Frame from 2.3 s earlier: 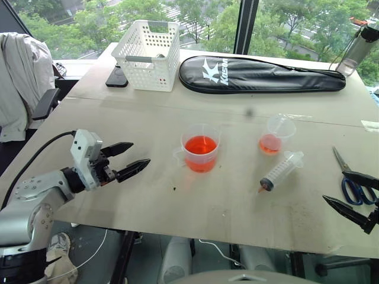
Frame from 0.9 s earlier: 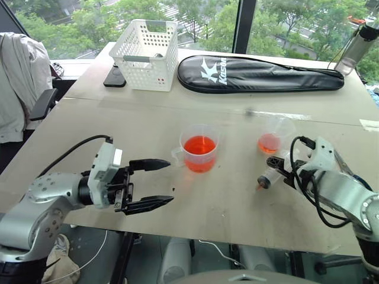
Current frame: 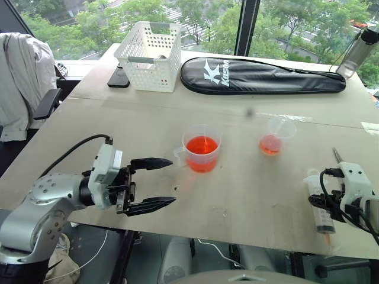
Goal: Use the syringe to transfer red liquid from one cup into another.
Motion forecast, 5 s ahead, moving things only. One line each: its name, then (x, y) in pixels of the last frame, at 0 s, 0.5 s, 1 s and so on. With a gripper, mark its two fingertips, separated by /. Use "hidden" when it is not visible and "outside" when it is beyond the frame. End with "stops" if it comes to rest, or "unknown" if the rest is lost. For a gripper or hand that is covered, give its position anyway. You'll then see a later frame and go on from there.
clear plastic syringe: (319, 204) (318, 210) (309, 195) (277, 170) (234, 143) (191, 115) (192, 113) (191, 112) (191, 113) (193, 116) (195, 115)
left gripper: (174, 163)/(176, 198) (178, 166)/(180, 202) (178, 162)/(182, 196) (172, 136)/(180, 165) (162, 99)/(174, 122) (152, 62)/(169, 78) (166, 66)/(183, 82) (176, 72)/(190, 83) (180, 77)/(190, 84) (182, 80)/(193, 87) (186, 78)/(196, 85)
right gripper: (308, 199)/(323, 195) (300, 208)/(315, 201) (291, 195)/(306, 186) (263, 171)/(278, 160) (221, 145)/(237, 134) (179, 120)/(195, 108) (180, 116)/(196, 105) (179, 115)/(196, 104) (179, 117)/(196, 105) (181, 119)/(198, 108) (183, 118)/(200, 107)

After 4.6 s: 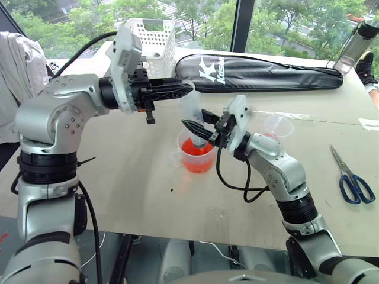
clear plastic syringe: (194, 117) (195, 114) (195, 114) (195, 114) (194, 114) (194, 114) (202, 104) (214, 86) (252, 74) (283, 92) (283, 97)
left gripper: (184, 81)/(194, 88) (187, 77)/(197, 84) (186, 74)/(196, 82) (185, 73)/(195, 81) (182, 68)/(191, 80) (167, 94)/(177, 111) (170, 92)/(182, 109) (172, 78)/(184, 93) (193, 54)/(208, 70) (230, 33)/(249, 53) (261, 40)/(282, 59)
right gripper: (181, 120)/(198, 109) (184, 118)/(200, 107) (184, 119)/(201, 109) (184, 120)/(201, 109) (183, 121)/(199, 109) (183, 121)/(200, 109) (190, 110)/(206, 100) (200, 92)/(217, 84) (240, 72)/(258, 70) (271, 91)/(290, 90) (271, 97)/(291, 95)

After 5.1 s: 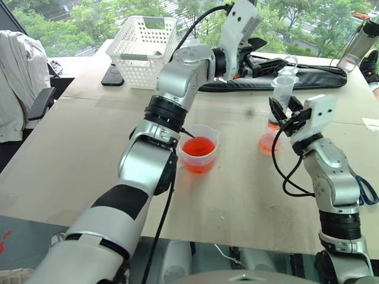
clear plastic syringe: (281, 97) (284, 96) (279, 99) (280, 101) (291, 98) (295, 93) (292, 90) (268, 78) (213, 49) (136, 44) (137, 139)
left gripper: (266, 43)/(288, 62) (291, 53)/(297, 60) (288, 61)/(293, 70) (290, 68)/(295, 76) (298, 63)/(305, 71) (291, 64)/(308, 80) (285, 76)/(302, 92) (263, 64)/(276, 74) (202, 28)/(211, 33) (122, 19)/(130, 22) (138, 123)/(145, 129)
right gripper: (269, 97)/(290, 95) (272, 96)/(292, 95) (266, 99)/(287, 97) (267, 100)/(287, 98) (278, 97)/(300, 95) (284, 93)/(305, 88) (282, 95)/(303, 85) (280, 101)/(303, 88) (280, 114)/(305, 94) (272, 144)/(291, 112) (259, 186)/(267, 142)

